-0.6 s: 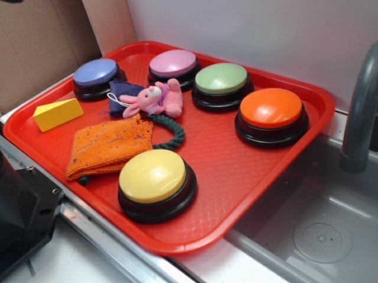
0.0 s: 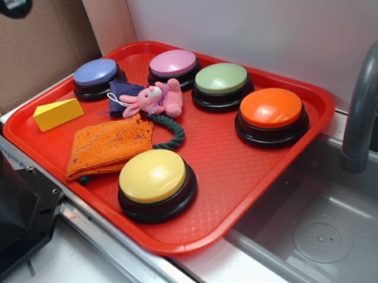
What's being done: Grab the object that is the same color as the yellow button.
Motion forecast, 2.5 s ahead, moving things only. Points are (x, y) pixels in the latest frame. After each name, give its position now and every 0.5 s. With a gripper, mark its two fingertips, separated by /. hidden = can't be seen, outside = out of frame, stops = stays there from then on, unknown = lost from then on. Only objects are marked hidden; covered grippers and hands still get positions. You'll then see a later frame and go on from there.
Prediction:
robot's right gripper: outside/(24, 10) (22, 35)/(44, 52) (40, 75)/(56, 94) (52, 99)/(66, 119) (57, 110)/(70, 127) (59, 120)/(68, 129)

